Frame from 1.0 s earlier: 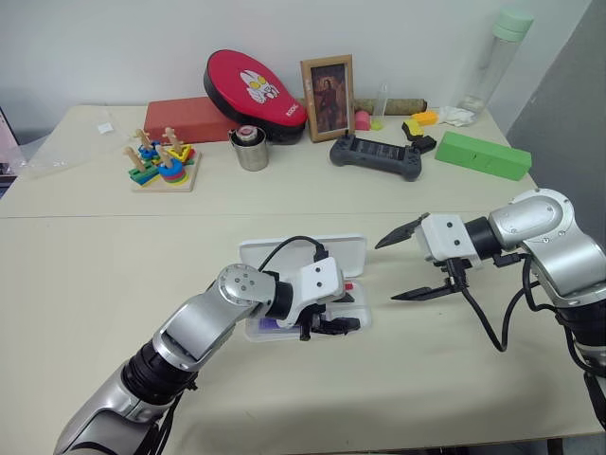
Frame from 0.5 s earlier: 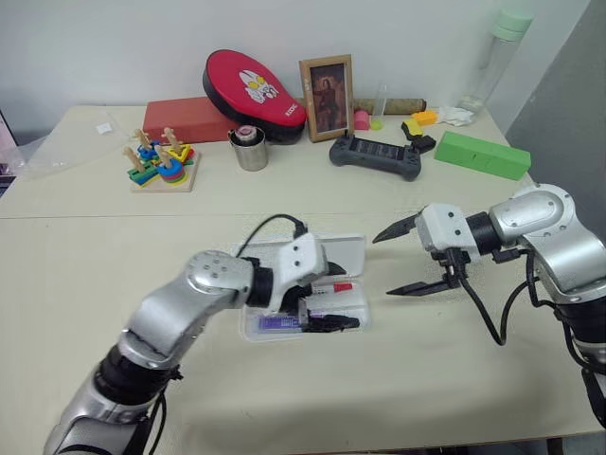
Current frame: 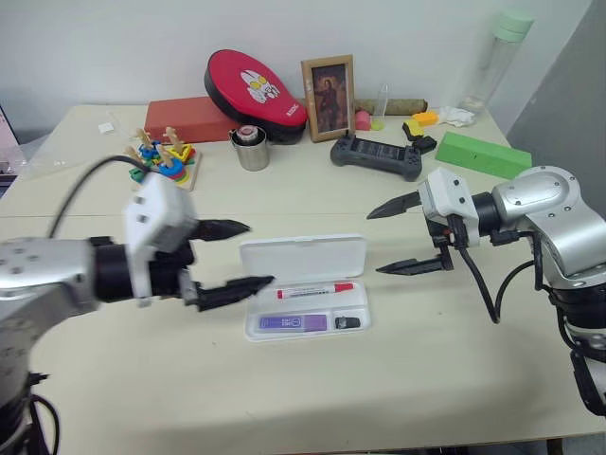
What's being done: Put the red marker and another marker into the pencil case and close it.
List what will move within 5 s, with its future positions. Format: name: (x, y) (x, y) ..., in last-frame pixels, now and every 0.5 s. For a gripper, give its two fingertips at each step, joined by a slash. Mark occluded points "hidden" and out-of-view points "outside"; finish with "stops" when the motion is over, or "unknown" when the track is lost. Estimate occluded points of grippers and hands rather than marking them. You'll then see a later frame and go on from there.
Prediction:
translucent white pencil case: (305, 287) (302, 288) (299, 289) (296, 290) (296, 293) (297, 301) (298, 310) (298, 314) stops
left gripper: (251, 228)/(275, 278) (171, 259)/(206, 302) (163, 261)/(199, 304) (162, 264)/(199, 308) (172, 266)/(209, 311) (171, 263)/(208, 307) (171, 263)/(207, 307) (172, 262)/(208, 309) (173, 265)/(207, 313) (185, 288)/(213, 340) (195, 303)/(223, 356)
right gripper: (366, 218)/(375, 270) (359, 185)/(354, 227) (350, 184)/(344, 206) (335, 214)/(335, 217) (332, 234)/(332, 237) (317, 253)/(317, 255) (299, 268)/(300, 271) (295, 279)/(296, 282) (298, 295)/(299, 298) (301, 311)/(302, 314) (301, 304)/(302, 307)

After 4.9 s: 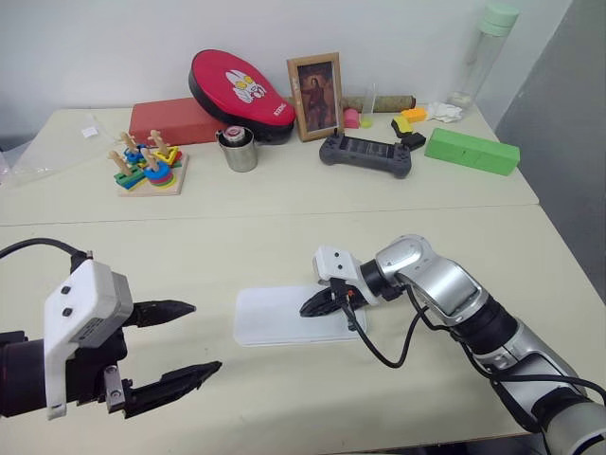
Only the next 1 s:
left gripper: (196, 308)/(223, 363) (190, 282)/(224, 326) (150, 255)/(199, 267)
right gripper: (299, 311)/(300, 314) (307, 275)/(308, 279) (373, 241)/(374, 243)

